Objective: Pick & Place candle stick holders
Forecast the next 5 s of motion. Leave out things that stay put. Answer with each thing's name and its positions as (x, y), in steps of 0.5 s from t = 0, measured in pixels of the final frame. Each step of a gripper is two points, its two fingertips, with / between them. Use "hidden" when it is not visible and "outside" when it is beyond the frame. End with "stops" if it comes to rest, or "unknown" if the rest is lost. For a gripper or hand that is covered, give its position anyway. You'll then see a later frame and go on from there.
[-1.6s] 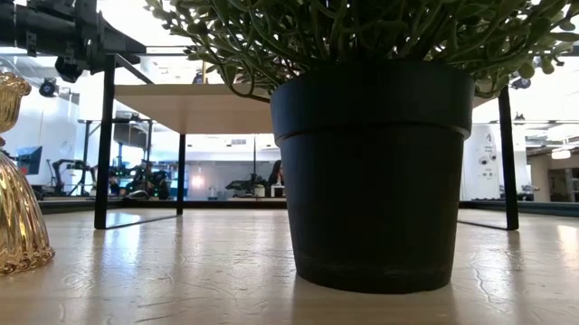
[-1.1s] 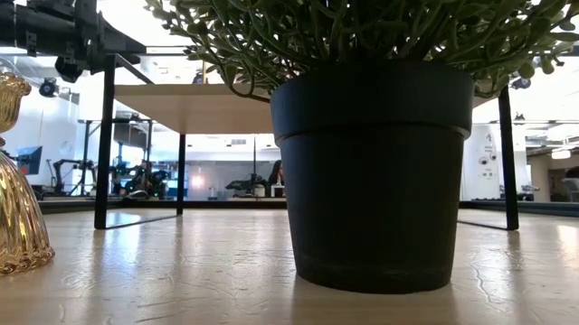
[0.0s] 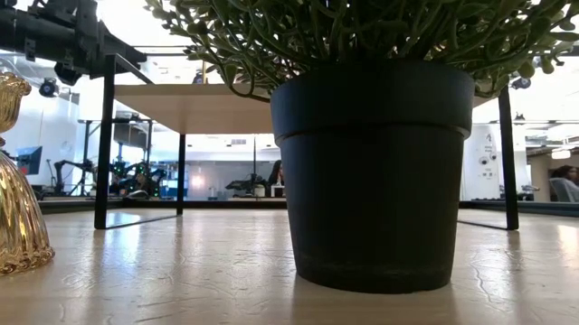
robot's left gripper: (138, 63)/(144, 57) (138, 64)/(144, 57) (138, 64)/(144, 57) (138, 64)/(144, 57) (138, 63)/(144, 56) (142, 52)/(141, 42) (132, 49)/(119, 29) (73, 15)/outside outside outside (21, 93)/outside
robot's right gripper: (375, 36)/(378, 43) (375, 65)/(378, 70) (380, 71)/(384, 76) (377, 68)/(386, 80) (383, 49)/(391, 62) (414, 5)/(415, 26) (464, 1)/(469, 18) (472, 14)/(478, 29) (469, 19)/(476, 32) (465, 24)/(473, 36) (465, 27)/(473, 39)

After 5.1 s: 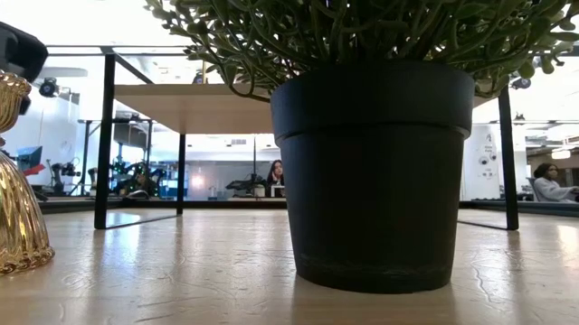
gold ribbed candlestick holder: (13, 183) (16, 183) (16, 183) (22, 162) (94, 77) (178, 36) (204, 44) (204, 48) stops
robot's left gripper: (24, 92)/outside (42, 129)/outside (63, 134)/outside (72, 139)/(25, 132) (133, 24)/outside outside (215, 29)/(218, 19) (215, 49)/(219, 42) (211, 55)/(217, 46) (211, 57)/(217, 44) (199, 45)/(203, 24)

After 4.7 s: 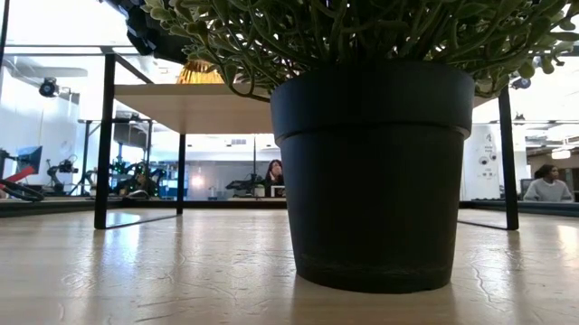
gold ribbed candlestick holder: hidden hidden hidden hidden hidden hidden hidden hidden hidden (568, 88) (506, 104)
robot's left gripper: (210, 58)/(218, 42) (175, 31)/outside (109, 15)/outside (105, 12)/outside (106, 14)/outside (104, 15)/outside (104, 15)/outside (104, 16)/outside (102, 15)/outside (112, 19)/outside (111, 22)/(116, 9)
robot's right gripper: (470, 31)/(473, 40) (477, 33)/(479, 43) outside/(514, 15) outside outside outside outside outside outside (561, 64)/(562, 64) (501, 91)/(502, 91)

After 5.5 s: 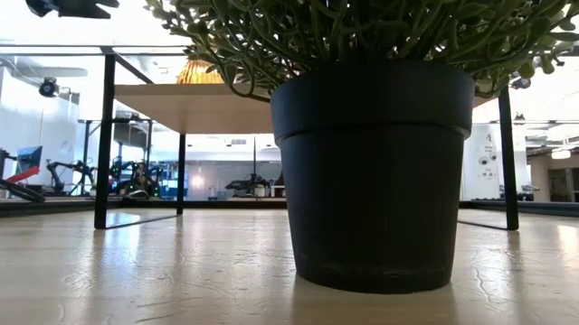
robot's left gripper: (108, 9)/outside outside (112, 4)/outside (145, 22)/(160, 22) (160, 55)/(177, 59) (187, 81)/(200, 82) (213, 94)/(222, 95) (236, 77)/(237, 74) (254, 68)/(252, 63) (263, 70)/(260, 66) (284, 73)/(277, 66)
robot's right gripper: (458, 59)/(459, 59) (426, 75)/(427, 75) (402, 88)/(403, 88) (373, 81)/(373, 81) (345, 70)/(345, 70) (320, 75)/(320, 75) (306, 78)/(306, 79) (294, 69)/(294, 69) (290, 67)/(291, 67) (291, 67)/(291, 68) (297, 71)/(297, 71)

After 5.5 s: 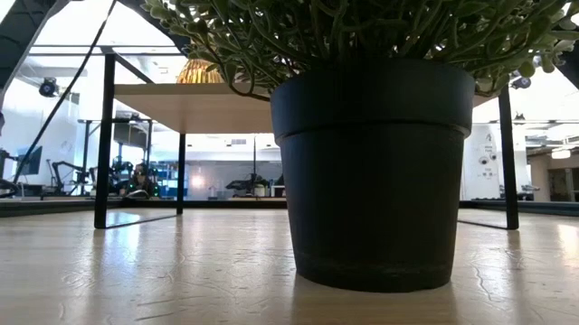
robot's left gripper: (292, 70)/(283, 62) (297, 74)/(287, 66) (299, 72)/(290, 65) stops
robot's right gripper: (293, 73)/(293, 74) (289, 74)/(289, 74) (290, 72)/(290, 72) (292, 73)/(292, 73) (294, 73)/(294, 74) (294, 66)/(295, 73) (307, 34)/(309, 42) (346, 39)/(347, 41) (362, 87)/(362, 87) (379, 123)/(379, 123) (381, 136)/(381, 136)

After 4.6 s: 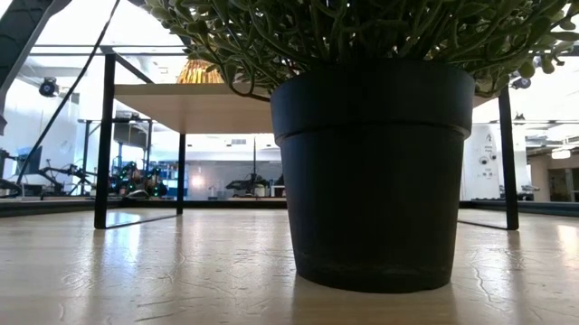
robot's left gripper: (297, 70)/(292, 66) (298, 69)/(292, 65) (289, 45)/(280, 42) (298, 67)/(288, 64) (301, 66)/(291, 64) (299, 70)/(287, 68) (299, 67)/(287, 66) (306, 74)/(294, 73) stops
robot's right gripper: (378, 125)/(378, 125) (382, 138)/(382, 138) (382, 138)/(382, 138) (379, 136)/(379, 136) (378, 134)/(378, 134) (376, 132)/(376, 132) stops

